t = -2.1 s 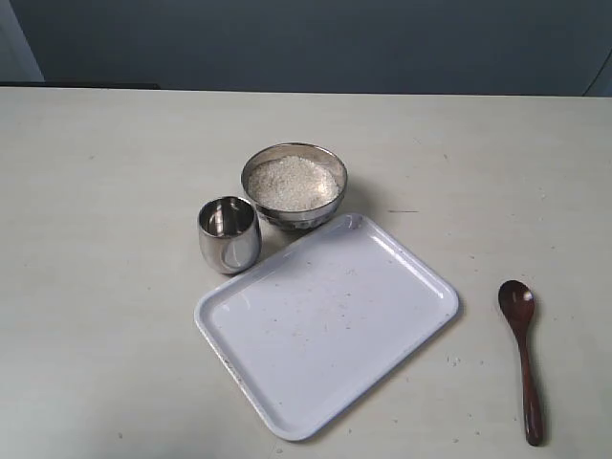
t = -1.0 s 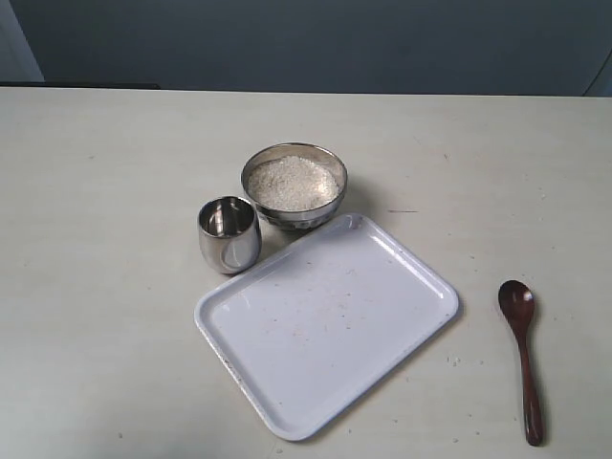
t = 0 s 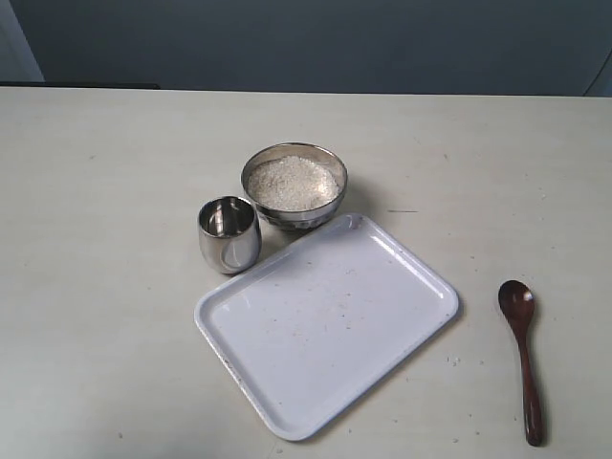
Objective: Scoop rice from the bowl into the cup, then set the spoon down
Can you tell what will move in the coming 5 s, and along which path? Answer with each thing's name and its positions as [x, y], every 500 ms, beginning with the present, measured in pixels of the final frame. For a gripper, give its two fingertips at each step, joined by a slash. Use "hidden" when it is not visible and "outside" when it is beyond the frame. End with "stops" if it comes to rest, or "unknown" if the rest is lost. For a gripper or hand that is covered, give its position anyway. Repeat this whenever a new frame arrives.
dark red wooden spoon: [523, 358] [523, 358] [523, 358] [523, 358] [523, 358] [523, 358] [523, 358] [525, 358] [535, 347] [493, 274] [413, 164]
robot's right gripper: outside [571, 101]/[583, 105] outside outside [532, 383]/[583, 397] [529, 405]/[573, 415] [509, 403]/[553, 411] [513, 425]/[556, 431] [527, 430]/[548, 431] [541, 319]/[557, 308] [468, 198]/[474, 180]

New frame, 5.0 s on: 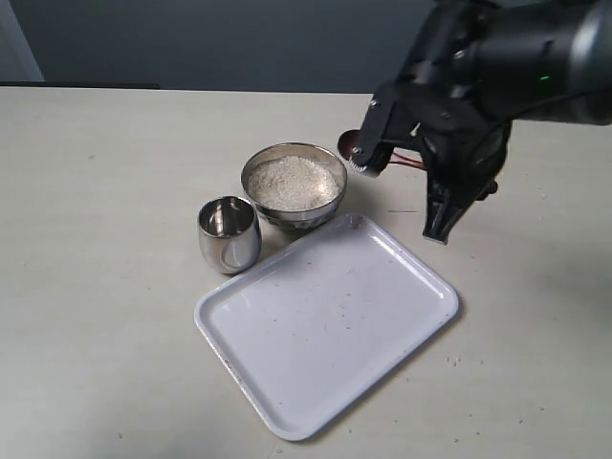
dark red wooden spoon: [413, 164] [346, 172] [338, 181] [332, 182] [325, 183] [320, 185] [323, 185] [330, 184] [330, 182] [325, 177] [320, 172]
robot's left gripper: [45, 224]/[45, 224] [45, 224]/[45, 224] [45, 224]/[45, 224] [45, 224]/[45, 224] [61, 234]/[62, 234] stops
robot's right gripper: [468, 198]/[474, 180] [408, 180]/[410, 163] [410, 183]/[410, 167] [391, 190]/[390, 174] [393, 143]/[389, 127] [380, 156]/[375, 141] [369, 163]/[364, 148] [388, 182]/[385, 167] [405, 210]/[407, 195] [400, 222]/[404, 207] [391, 206]/[396, 189]

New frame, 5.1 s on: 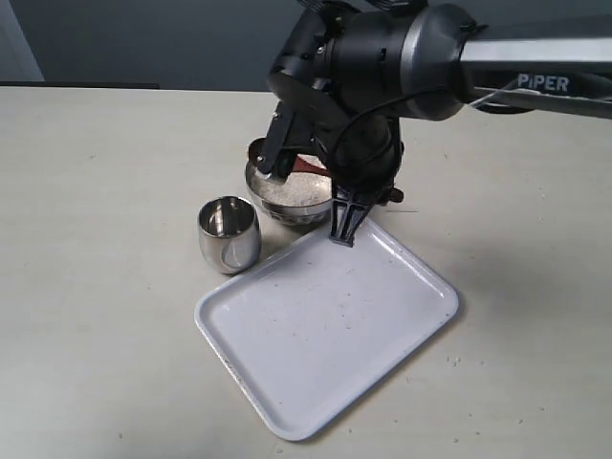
dark red wooden spoon: [319, 171] [287, 181] [268, 188] [271, 191] [269, 179] [260, 170] [268, 179] [282, 176] [320, 185] [332, 249] [331, 304]
robot's right gripper: [378, 208]/[383, 192] [336, 218]/[340, 200] [331, 202]/[334, 185] [338, 205]/[339, 187] [329, 199]/[330, 182] [326, 178]/[327, 160] [332, 184]/[331, 168] [347, 189]/[350, 171] [392, 258]/[405, 241] [377, 316]/[390, 300] [382, 365]/[392, 348]

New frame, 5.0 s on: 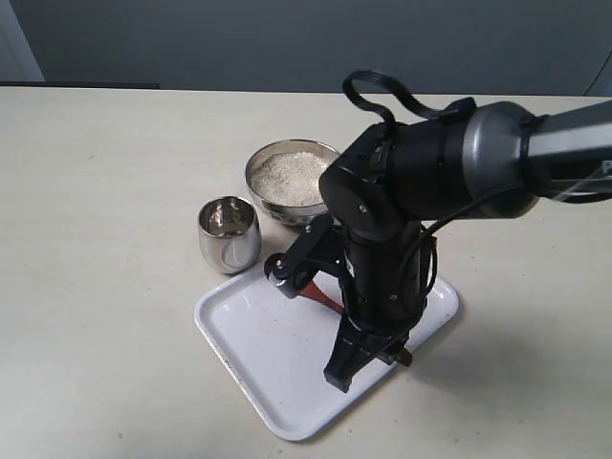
white rectangular tray: [326, 324] [326, 324] [326, 324] [329, 327] [337, 331] [340, 333] [345, 336] stops
robot's right gripper: [382, 365]/[392, 348] [374, 359]/[383, 343] [375, 344]/[382, 328] [376, 347]/[384, 331] [387, 360]/[394, 343] [389, 367]/[401, 340] [403, 369]/[424, 323] [452, 285]/[452, 284] [597, 122]/[598, 122] outside outside

